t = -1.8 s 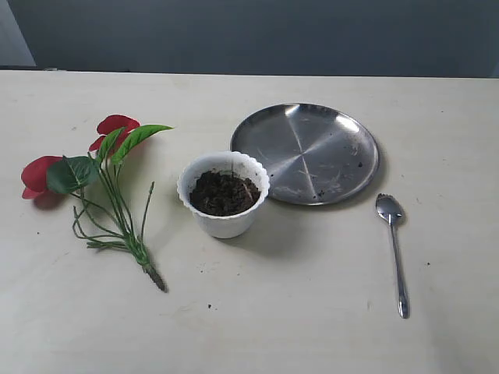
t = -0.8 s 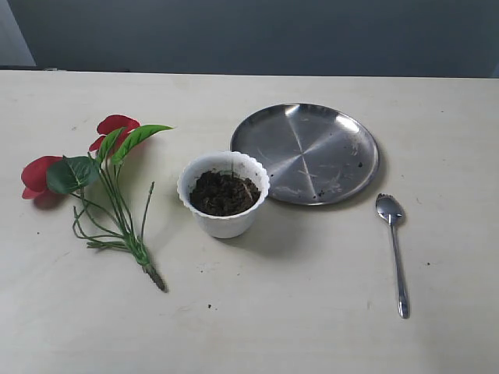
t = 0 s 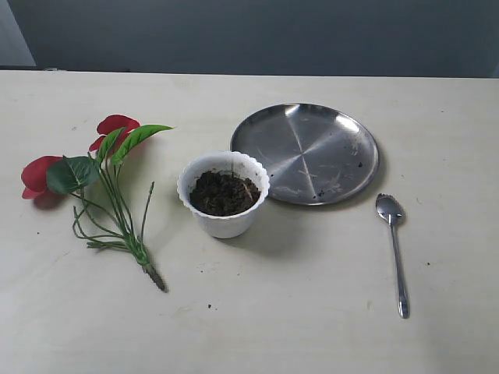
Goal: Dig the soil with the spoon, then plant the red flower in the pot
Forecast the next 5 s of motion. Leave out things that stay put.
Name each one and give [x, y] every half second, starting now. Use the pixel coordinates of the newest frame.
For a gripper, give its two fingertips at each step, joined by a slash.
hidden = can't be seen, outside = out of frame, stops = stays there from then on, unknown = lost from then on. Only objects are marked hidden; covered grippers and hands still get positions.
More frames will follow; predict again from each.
metal spoon: [395, 249] [395, 249] [395, 249] [393, 250] [392, 251] [391, 252] [382, 237] [280, 192] [274, 191] [306, 151] [330, 121]
robot's right gripper: outside outside [425, 185]/[425, 185] [392, 251]/[416, 248] [392, 267]/[416, 264] [396, 270]/[400, 270] [388, 256]/[392, 255] [311, 178]/[310, 173] [314, 186]/[314, 182] [317, 167]/[319, 163] [335, 134]/[338, 132]

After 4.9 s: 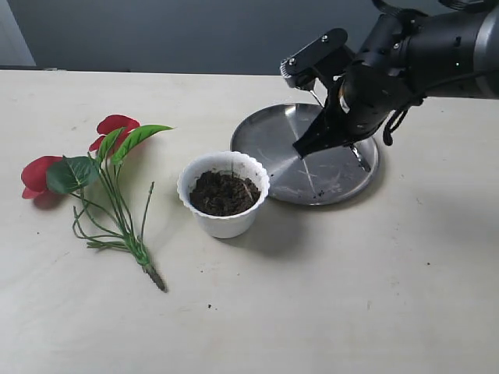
metal spoon: [332, 118] [320, 134] [308, 149] [303, 155] [303, 155] [303, 155] hidden hidden [303, 155] stops
red flower with green leaves: [97, 185] [97, 185] [97, 185] [97, 185] [98, 185] [98, 185] [98, 185] [90, 171] [75, 132] [129, 33] [259, 17]
robot's right gripper: [337, 134]/[340, 132] [323, 162]/[326, 160] [317, 171]/[341, 158] [191, 149]/[220, 132] [102, 238]/[129, 214] [94, 219]/[122, 198] [99, 203]/[127, 181] [116, 208]/[117, 206] [73, 148]/[75, 147] [128, 38]/[130, 37] [271, 57]/[272, 57]

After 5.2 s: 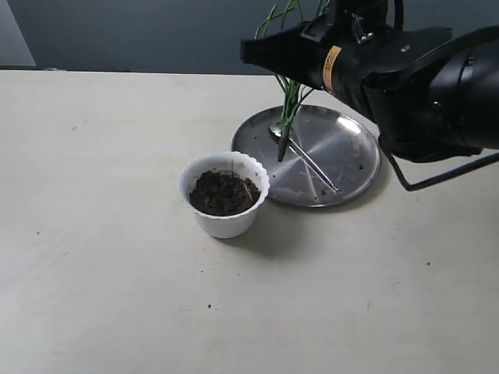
red flower with green leaves: [302, 16] [240, 43] [248, 38] [285, 53] [266, 73] [253, 81] [253, 53] [235, 79] [224, 90] [228, 91] [235, 93]
robot's right gripper: [295, 44]/[296, 44] [226, 65]/[228, 64] [207, 77]/[209, 76] [253, 70]/[255, 69] [239, 112]/[241, 111] [225, 108]/[226, 108] [225, 84]/[226, 84] [224, 131]/[225, 130] [211, 150]/[212, 149] [215, 156]/[216, 155] [217, 159]/[218, 159]

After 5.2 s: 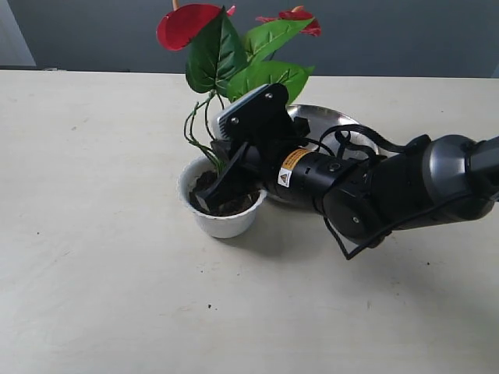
red flower with green leaves: [237, 93] [267, 105] [299, 113] [308, 115] [310, 118] stops
robot's right gripper: [218, 160]/[219, 160] [223, 199]/[240, 185] [230, 204]/[247, 190] [235, 209]/[252, 195] [231, 206]/[250, 189] [227, 207]/[254, 185] [251, 218]/[278, 198] [301, 253]/[304, 251] [344, 314]/[344, 313] [413, 360]/[413, 360] outside

